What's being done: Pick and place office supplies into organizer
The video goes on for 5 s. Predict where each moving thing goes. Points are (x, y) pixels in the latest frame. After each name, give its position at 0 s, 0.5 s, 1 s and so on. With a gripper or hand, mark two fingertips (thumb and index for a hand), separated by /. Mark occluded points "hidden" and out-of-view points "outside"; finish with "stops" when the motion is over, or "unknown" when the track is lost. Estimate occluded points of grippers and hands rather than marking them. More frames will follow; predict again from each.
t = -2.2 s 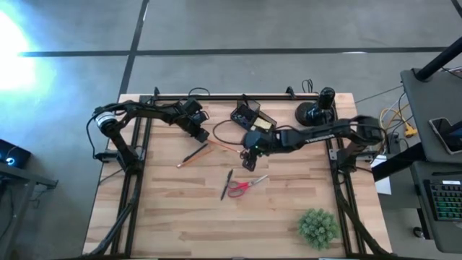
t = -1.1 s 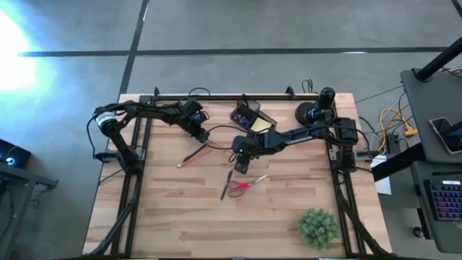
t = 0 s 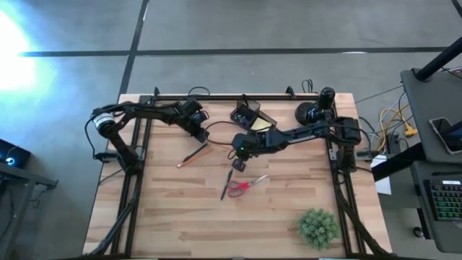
orange pencil: (223, 145) (253, 127) (260, 119) (258, 120) (251, 113) (250, 109) stops
robot's left gripper: (207, 137)/(207, 137) (205, 122)/(205, 122) (203, 123)/(203, 123) (207, 129)/(207, 129) (207, 130)/(207, 130) (207, 130)/(207, 130) (198, 145)/(198, 145) (197, 142)/(199, 144) (197, 152)/(198, 153) (192, 156)/(192, 156) (191, 155)/(191, 155)
robot's right gripper: (236, 153)/(236, 152) (263, 134)/(264, 133) (276, 114)/(276, 113) (281, 101)/(281, 100) (271, 103)/(271, 102) (264, 106)/(263, 102) (265, 120)/(266, 110) (262, 133)/(265, 124) (240, 159)/(242, 156) (221, 147)/(221, 147) (207, 144)/(207, 144)

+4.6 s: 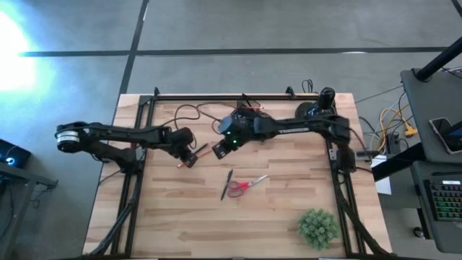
black pen: (196, 152) (196, 152) (196, 152) (196, 152) (196, 152) (196, 152) (196, 152) (195, 153) (194, 152) (190, 146) (183, 137)
robot's left gripper: (192, 156)/(192, 156) (191, 153)/(191, 153) (187, 154)/(187, 154) (187, 155)/(187, 155) (190, 155)/(190, 155) (192, 156)/(192, 156) (192, 156)/(192, 156) (192, 156)/(192, 156) (192, 156)/(192, 156) (196, 151)/(196, 151) (194, 139)/(194, 139)
robot's right gripper: (219, 149)/(219, 149) (207, 144)/(207, 144) (207, 143)/(207, 143) (205, 143)/(205, 143) (206, 145)/(206, 145) (201, 141)/(201, 141) (203, 145)/(204, 142) (206, 149)/(205, 144) (207, 151)/(207, 147) (208, 150)/(209, 150) (209, 130)/(209, 130)

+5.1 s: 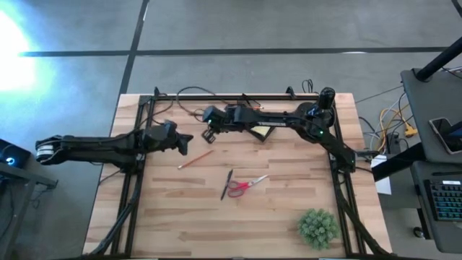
black pen: (181, 136) (191, 127) (201, 119) (205, 116) (204, 116) (204, 115) (204, 115) (211, 108) (213, 103) stops
robot's left gripper: (193, 136)/(193, 136) (190, 125)/(190, 125) (192, 125)/(195, 128) (200, 116)/(202, 121) (196, 114)/(198, 120) (197, 116)/(198, 121) (196, 120)/(197, 120) (203, 103)/(203, 103) (209, 99)/(209, 99) (213, 97)/(214, 101) (212, 102)/(212, 105)
robot's right gripper: (213, 125)/(213, 124) (225, 119)/(225, 118) (232, 128)/(234, 124) (247, 116)/(252, 109) (275, 117)/(282, 111) (274, 119)/(281, 114) (275, 117)/(281, 112) (275, 117)/(281, 112) (278, 123)/(284, 117) (285, 115)/(291, 109) (303, 102)/(310, 99)

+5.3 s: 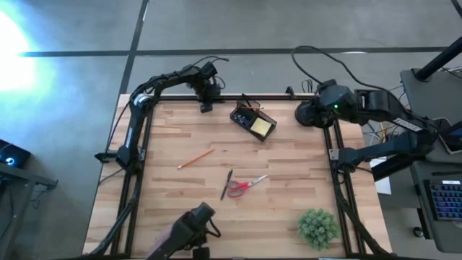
hand on the left: (181, 239)/(175, 225) (181, 238)/(174, 224) (181, 238)/(175, 224) (180, 241)/(175, 227) (180, 242)/(173, 229) (175, 241)/(169, 228) (171, 240)/(165, 226) (169, 239)/(162, 226) (169, 240)/(162, 227) (169, 245)/(162, 231) (170, 246)/(163, 232)
robot's left gripper: (211, 103)/(211, 107) (212, 97)/(212, 100) (212, 100)/(213, 103) (208, 110)/(209, 113) (214, 93)/(215, 96) (204, 102)/(205, 105) (203, 103)/(204, 106) (204, 102)/(204, 105) stops

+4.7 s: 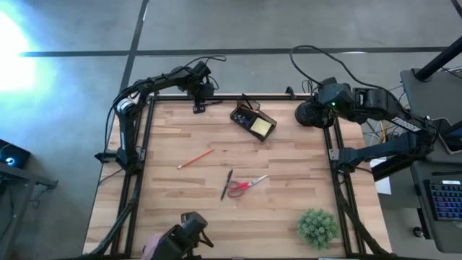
black pen: (210, 104) (210, 104) (210, 104) (210, 104) (210, 105) (210, 106) (212, 104) (222, 102) (233, 103) (241, 105) (245, 104)
hand on the left: (170, 246)/(162, 233) (170, 245)/(163, 232) (170, 244)/(163, 230) (170, 244)/(163, 230) (171, 245)/(164, 231) (176, 248)/(170, 234) (184, 253)/(180, 240) (199, 257)/(194, 245) (214, 257)/(210, 245) (227, 256)/(225, 243) (233, 256)/(233, 243)
robot's left gripper: (204, 101)/(204, 102) (205, 100)/(205, 103) (204, 100)/(205, 104) (204, 103)/(204, 107) (204, 105)/(204, 106) (204, 106)/(204, 107) (205, 100)/(205, 101) (212, 87)/(212, 87) (223, 83)/(222, 83) (232, 88)/(231, 88) (239, 97)/(237, 98)
robot's right gripper: (306, 99)/(314, 95) (306, 99)/(313, 95) (306, 99)/(314, 95) (307, 97)/(315, 93) (307, 97)/(315, 93) (308, 98)/(316, 94) (314, 103)/(322, 98) (318, 102)/(326, 98) (318, 103)/(325, 99) stops

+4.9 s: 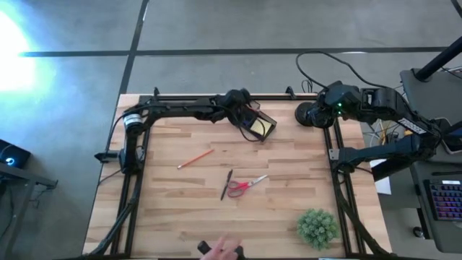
hand on the left: (237, 255)/(238, 241) (220, 259)/(213, 252) outside outside outside outside outside outside outside outside outside
robot's left gripper: (239, 97)/(237, 98) (236, 81)/(234, 85) (204, 137)/(206, 141) (187, 144)/(190, 148) (178, 155)/(182, 156) (177, 161)/(177, 161) (174, 164)/(174, 164) stops
robot's right gripper: (315, 105)/(323, 101) (315, 105)/(323, 101) (313, 107)/(320, 102) (287, 121)/(293, 116) (245, 139)/(246, 139) (217, 150)/(218, 150) (211, 153)/(212, 153) (215, 150)/(215, 149) (212, 149)/(212, 149) (214, 150)/(214, 150) (211, 147)/(211, 147)

